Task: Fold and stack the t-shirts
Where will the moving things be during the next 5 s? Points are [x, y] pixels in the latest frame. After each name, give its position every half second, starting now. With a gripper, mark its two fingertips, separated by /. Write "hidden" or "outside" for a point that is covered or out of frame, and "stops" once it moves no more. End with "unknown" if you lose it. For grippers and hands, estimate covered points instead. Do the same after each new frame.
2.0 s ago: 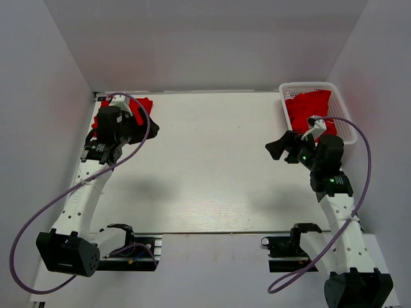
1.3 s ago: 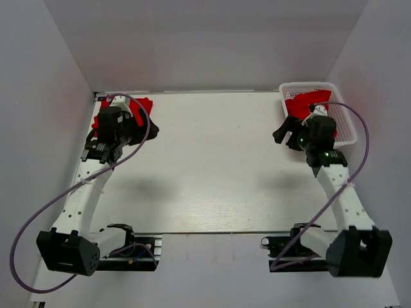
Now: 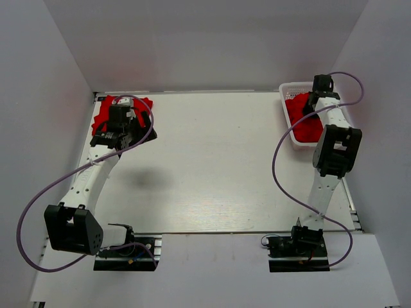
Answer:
red t-shirt: [311, 121] [314, 115] [314, 99] [297, 67] [237, 128] [221, 159] stops
robot's left gripper: [135, 141]/[155, 134] [135, 140]/[155, 133] [135, 140]/[155, 133] [134, 139]/[155, 132] [133, 140]/[153, 133] [134, 148]/[154, 141] [142, 156]/[161, 149] [161, 157]/[180, 154] [166, 160]/[184, 161] [179, 158]/[179, 158] [179, 158]/[179, 158]
robot's right gripper: [308, 117]/[309, 117] [317, 102]/[317, 102] [343, 47]/[343, 47] outside [245, 68]/[245, 68] [220, 143]/[227, 140] [240, 132]/[258, 131] [264, 162]/[284, 166] [261, 170]/[280, 174] [254, 175]/[270, 178] [243, 180]/[256, 182]

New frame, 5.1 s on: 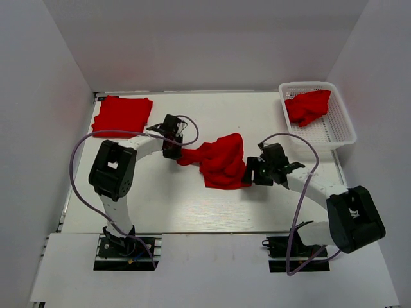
red t-shirt: [220, 162] [220, 161] [218, 136] [213, 115] [215, 112] [219, 134] [212, 150] stops
robot's left gripper: [178, 159]/[178, 159] [175, 153]/[175, 153] [157, 104]/[157, 104] [112, 73]/[112, 73] [50, 73]/[50, 73] [119, 82]/[119, 82] [148, 116]/[148, 116] [141, 104]/[160, 104] [159, 116]/[179, 116] [170, 177]/[189, 181] [177, 192]/[193, 197]
robot's right gripper: [242, 181]/[255, 182] [248, 178]/[248, 178] [270, 119]/[270, 119] [319, 75]/[319, 75] [380, 70]/[380, 70] [306, 84]/[306, 84] [265, 109]/[265, 109] [253, 101]/[271, 100] [254, 122]/[273, 123] [262, 149]/[281, 152] [263, 153]/[283, 157]

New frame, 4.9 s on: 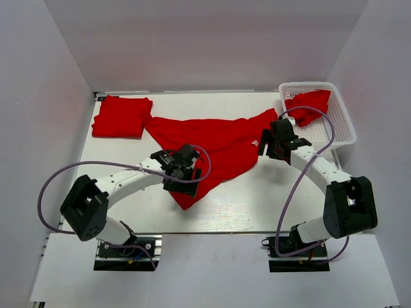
robot's left gripper: [176, 192]/[194, 196] [179, 190]/[191, 194] [184, 186]/[192, 189] [184, 183]/[190, 185] [187, 183]/[187, 183] [189, 179]/[189, 179] [189, 174]/[189, 174] [190, 176]/[190, 177] [183, 178]/[198, 183] [181, 181]/[196, 185] [179, 180]/[196, 184]
robot's right gripper: [263, 152]/[282, 156] [268, 152]/[288, 156] stops

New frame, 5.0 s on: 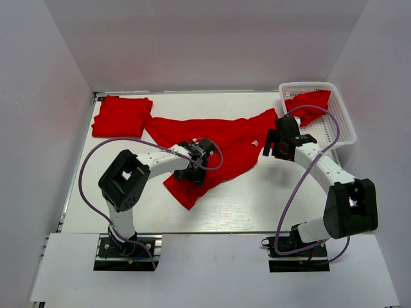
robot's left gripper: [179, 180]/[196, 184] [178, 179]/[198, 182] [180, 178]/[200, 181] [179, 178]/[195, 181] [183, 180]/[192, 181] [188, 180]/[188, 180] [191, 172]/[191, 172] [191, 169]/[191, 169] [192, 168]/[192, 168] [192, 169]/[192, 169] [189, 170]/[189, 170]
robot's right gripper: [269, 154]/[289, 157] [268, 154]/[287, 158] [267, 154]/[286, 158] [267, 154]/[286, 158] [266, 156]/[285, 159] [266, 156]/[285, 159] [266, 156]/[285, 159] [231, 164]/[246, 160] [201, 181]/[212, 173] [189, 184]/[201, 178] [183, 180]/[191, 177]

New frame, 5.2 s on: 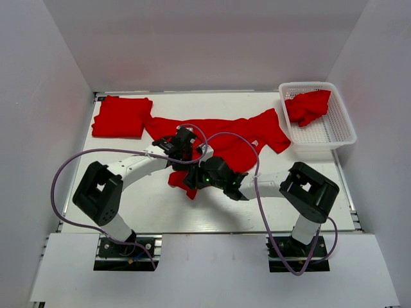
red t-shirt: [214, 147] [214, 146] [213, 147] [213, 149] [212, 149] [206, 155] [199, 161] stops
robot's left gripper: [189, 170]/[189, 170] [189, 164]/[189, 164] [191, 163]/[191, 163] [192, 165]/[192, 165] [184, 162]/[184, 162] [168, 158]/[168, 158] [144, 161]/[144, 161] [143, 161]/[143, 161] [143, 162]/[143, 162] [143, 162]/[143, 162] [143, 149]/[143, 149]
robot's right gripper: [183, 180]/[190, 177] [182, 175]/[187, 173] [183, 172]/[191, 170] [189, 176]/[206, 171] [221, 173]/[240, 170] [254, 157]/[273, 159] [257, 157]/[276, 159] [253, 152]/[272, 151] [258, 152]/[272, 152] [263, 151]/[263, 151] [269, 132]/[269, 132]

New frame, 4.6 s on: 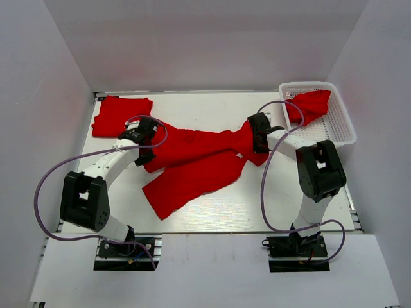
red t-shirt: [197, 162] [200, 159] [216, 129] [210, 110] [232, 145] [222, 185] [215, 193] [212, 185] [209, 180] [209, 181] [208, 185]
robot's left gripper: [143, 162]/[143, 162] [142, 138]/[142, 138] [120, 76]/[120, 76] [75, 53]/[75, 53] [38, 59]/[38, 59] [144, 90]/[144, 90] [164, 126]/[164, 126] [158, 117]/[158, 117] [158, 113]/[158, 113] [151, 126]/[151, 126] [141, 128]/[141, 128]
robot's right gripper: [263, 151]/[263, 151] [275, 120]/[275, 120] [321, 70]/[321, 70] outside outside [325, 65]/[325, 65] [271, 109]/[271, 109] [275, 102]/[275, 102] [274, 110]/[274, 110] [276, 134]/[276, 134] [277, 164]/[277, 164]

